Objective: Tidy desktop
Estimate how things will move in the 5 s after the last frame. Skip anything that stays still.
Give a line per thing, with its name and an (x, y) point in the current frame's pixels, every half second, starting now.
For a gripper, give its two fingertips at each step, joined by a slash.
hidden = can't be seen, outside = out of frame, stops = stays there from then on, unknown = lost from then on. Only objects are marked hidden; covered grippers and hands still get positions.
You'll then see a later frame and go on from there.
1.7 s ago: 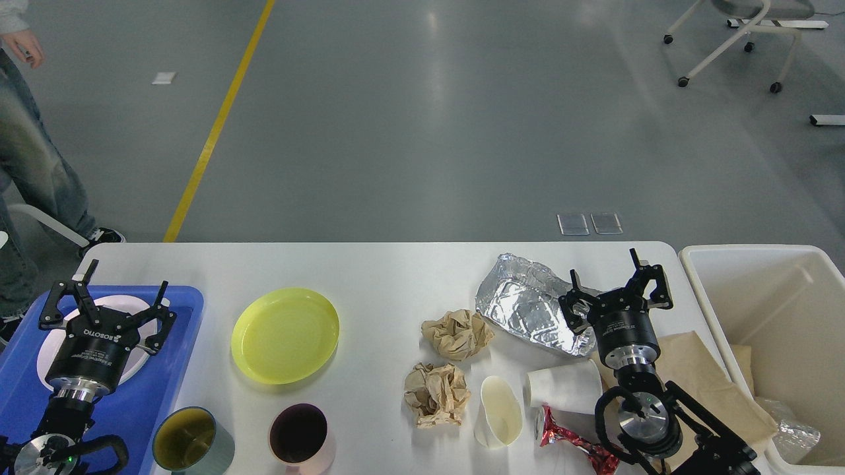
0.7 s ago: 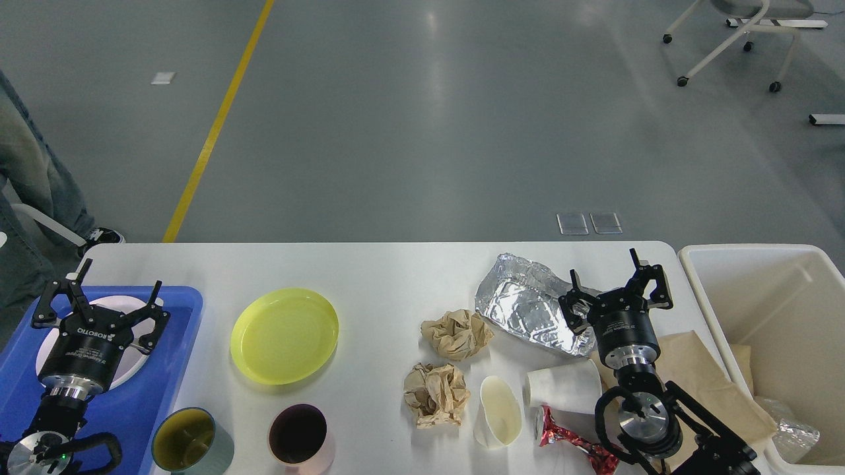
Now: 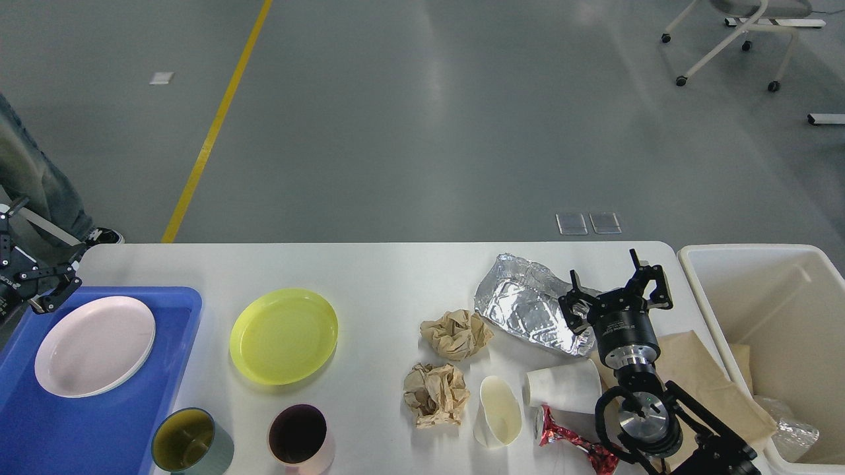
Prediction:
robot's left gripper: (35, 196)/(81, 242) (34, 157)/(58, 211) (124, 148)/(88, 187) (219, 165)/(159, 185) (271, 182)/(196, 191) (277, 233)/(200, 268) (295, 219)/(216, 243) (219, 270)/(132, 279) (237, 340)/(165, 346) (221, 386)/(156, 391) (201, 405)/(144, 408)

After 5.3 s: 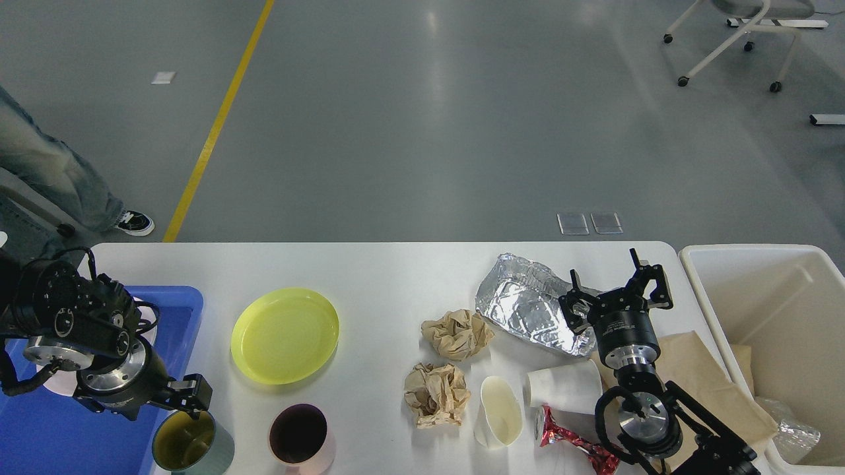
teal mug: (193, 442) (187, 454) (206, 459) (213, 446) (213, 447) (213, 447) (213, 447) (213, 447) (213, 447) (203, 450) (179, 426)
robot's left gripper: (191, 411)/(134, 412) (198, 436)/(151, 434) (173, 390)/(119, 391) (167, 334)/(96, 334) (203, 289)/(117, 296) (211, 314)/(126, 324) (205, 408)/(139, 396) (204, 444)/(148, 431) (194, 451)/(168, 445) (172, 448)/(172, 448) (152, 425)/(152, 425)

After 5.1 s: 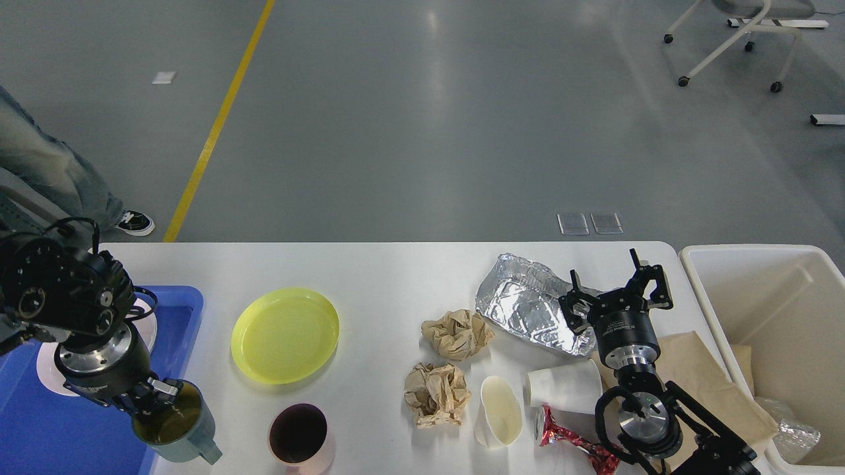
teal mug: (176, 422) (134, 333) (144, 276) (103, 333) (54, 421) (66, 433) (65, 439) (77, 437) stops
robot's left gripper: (146, 418)/(146, 418) (90, 326)/(90, 326) (105, 256)/(105, 256) (13, 349)/(13, 349) (6, 431)/(4, 431) (27, 443)/(23, 444) (26, 449)/(21, 451) (68, 414)/(11, 433) (70, 414)/(1, 438) (74, 376)/outside (170, 254)/(84, 265)

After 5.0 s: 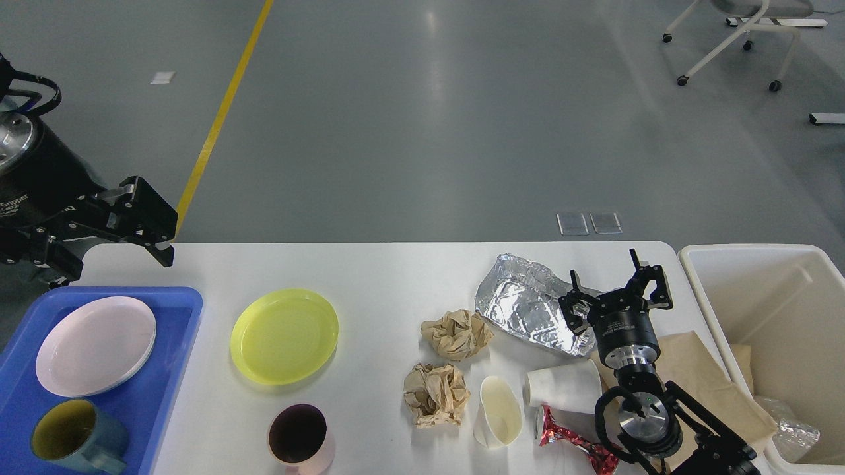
pink mug: (302, 439) (302, 439) (302, 439) (302, 439) (302, 439) (302, 439) (302, 439) (290, 441) (284, 439) (264, 416) (233, 345)
robot's left gripper: (170, 254)/(84, 266) (241, 218)/(148, 232) (285, 278)/(198, 286) (286, 392)/(222, 381) (295, 415)/(238, 406) (290, 438)/(236, 428) (288, 443)/(250, 437) (265, 438)/(259, 437) (261, 436)/(261, 436) (239, 408)/(239, 408) (204, 326)/(204, 326)

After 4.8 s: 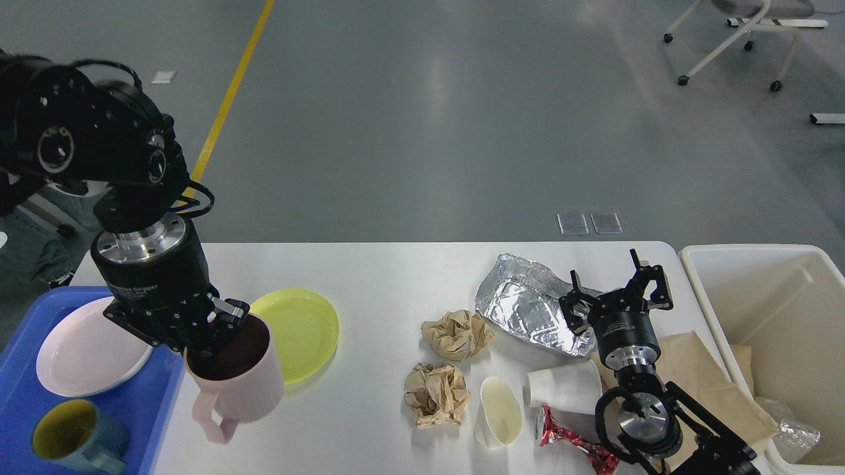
pink mug: (235, 373) (227, 282) (118, 260) hidden hidden (0, 444) (4, 442) (11, 442) stops
robot's left gripper: (204, 368)/(204, 368) (197, 242)/(197, 242) (79, 260)/(79, 260) outside outside outside outside outside outside outside (27, 258)/outside

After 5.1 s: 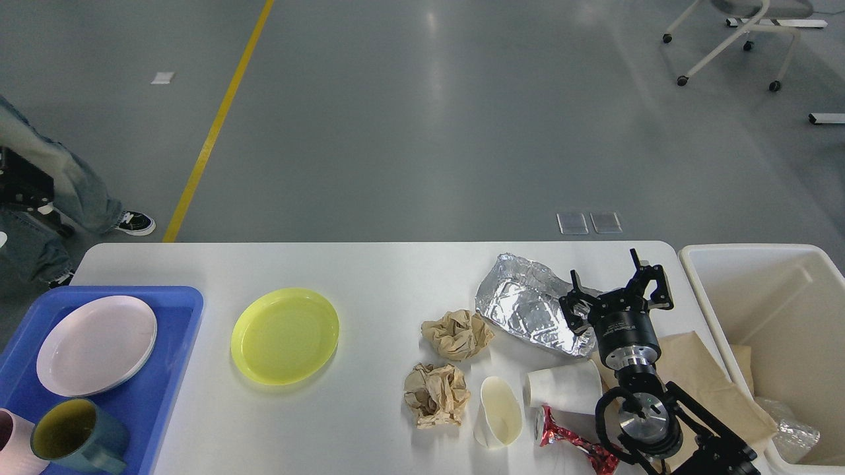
robot's left gripper: (50, 227)/outside (192, 207)/(103, 226) (251, 234)/(159, 247) (259, 270)/(183, 285) (242, 311)/(189, 346) (226, 353)/(181, 394) (256, 344)/(228, 380) (247, 358)/(225, 383) (246, 372)/(234, 386) (247, 374)/(241, 381) (250, 379)/(250, 379)

